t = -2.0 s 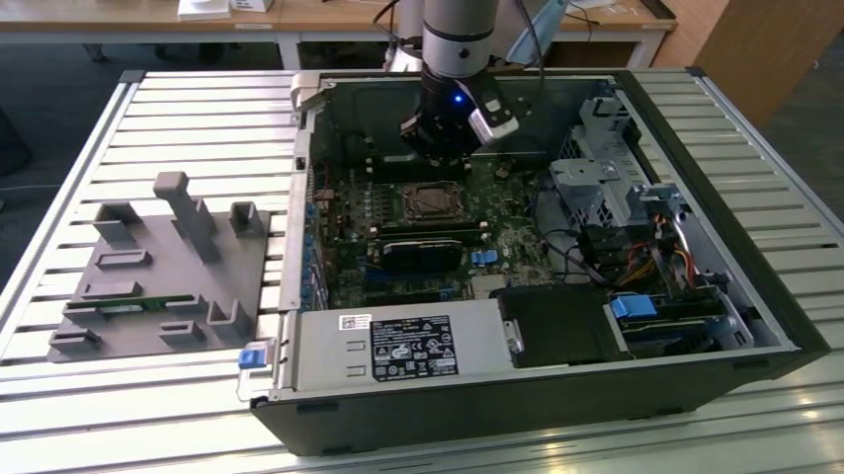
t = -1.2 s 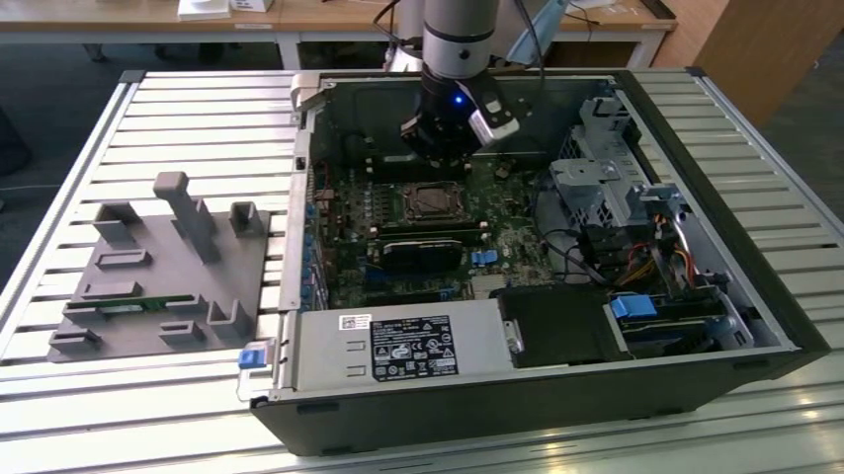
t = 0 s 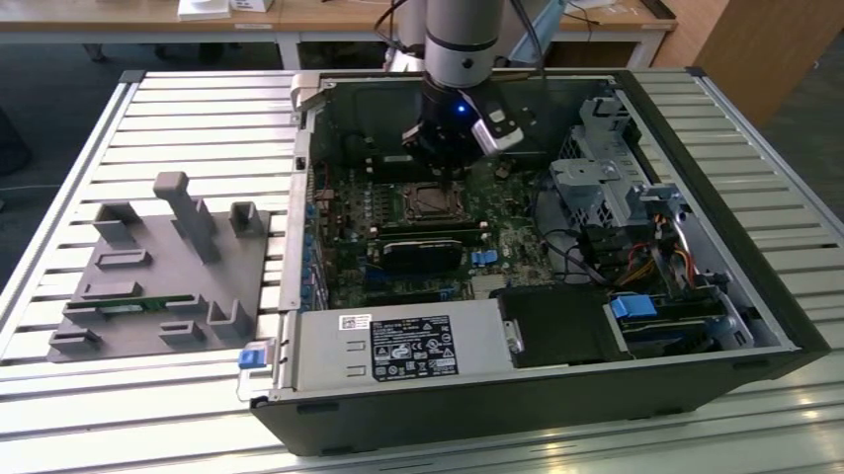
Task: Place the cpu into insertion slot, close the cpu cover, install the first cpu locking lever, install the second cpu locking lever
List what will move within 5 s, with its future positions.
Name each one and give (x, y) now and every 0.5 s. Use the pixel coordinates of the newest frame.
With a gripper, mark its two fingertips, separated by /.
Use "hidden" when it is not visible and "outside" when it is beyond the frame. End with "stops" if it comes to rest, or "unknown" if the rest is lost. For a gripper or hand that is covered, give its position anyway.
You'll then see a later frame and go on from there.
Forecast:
gripper: (443, 191)/(443, 191) (444, 196)/(444, 196) (444, 191)/(444, 191) (445, 187)/(444, 187) (445, 191)/(445, 191) (447, 202)/(447, 202) (448, 206)/(448, 206) (449, 210)/(449, 210) (448, 210)/(447, 210) (441, 212)/(440, 212) (436, 214)/(435, 214)

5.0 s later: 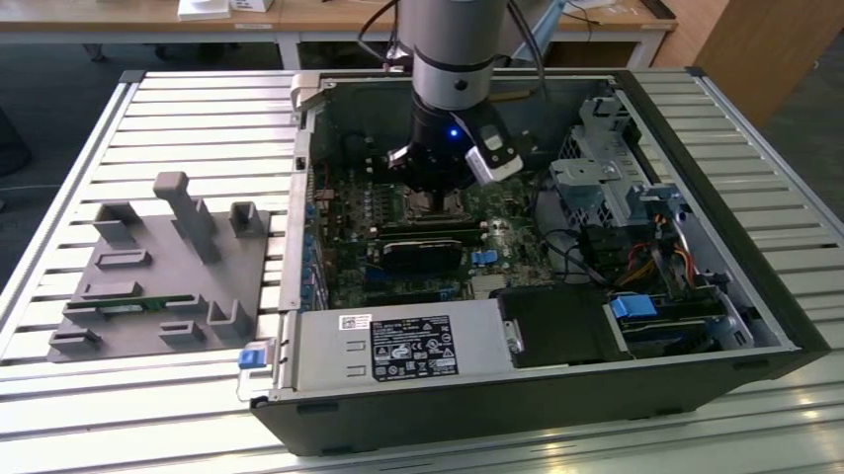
gripper: (436, 214)/(435, 214) (427, 215)/(426, 215) (425, 217)/(424, 217) (424, 219)/(424, 220) (424, 219)/(423, 219) (423, 221)/(422, 221) (418, 222)/(418, 222) (415, 224)/(415, 224) stops

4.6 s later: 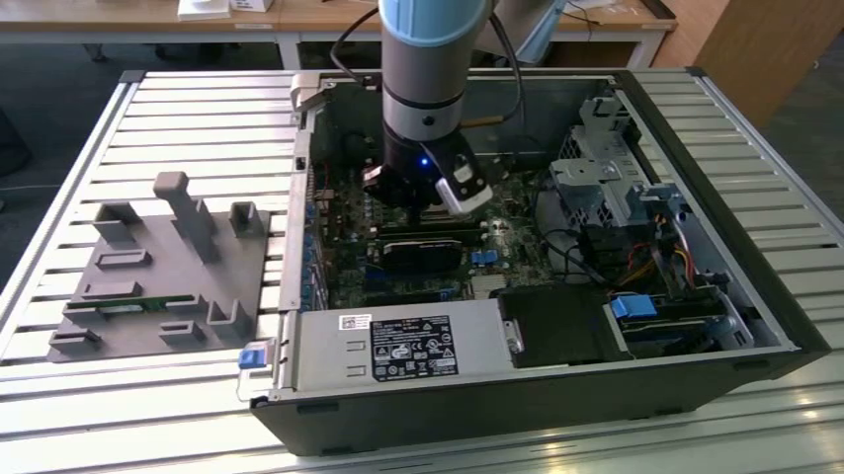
gripper: (413, 225)/(412, 226) (411, 225)/(410, 225) (408, 223)/(408, 223) (407, 222)/(406, 222) (406, 221)/(406, 222) (405, 220)/(405, 220) (406, 217)/(405, 217) (406, 214)/(405, 214) (406, 210)/(405, 210) (407, 207)/(406, 207) (419, 205)/(418, 205)

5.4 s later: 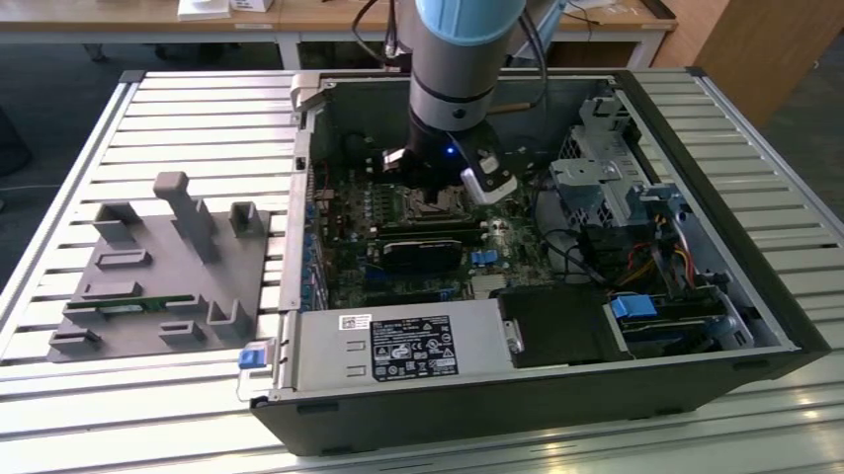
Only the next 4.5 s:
gripper: (430, 204)/(429, 204) (432, 200)/(431, 200) (433, 202)/(433, 202) (435, 206)/(435, 206) (435, 210)/(435, 210) (427, 213)/(427, 213) (424, 217)/(424, 217) (424, 219)/(423, 219) (422, 219)/(421, 219) (417, 221)/(417, 221)

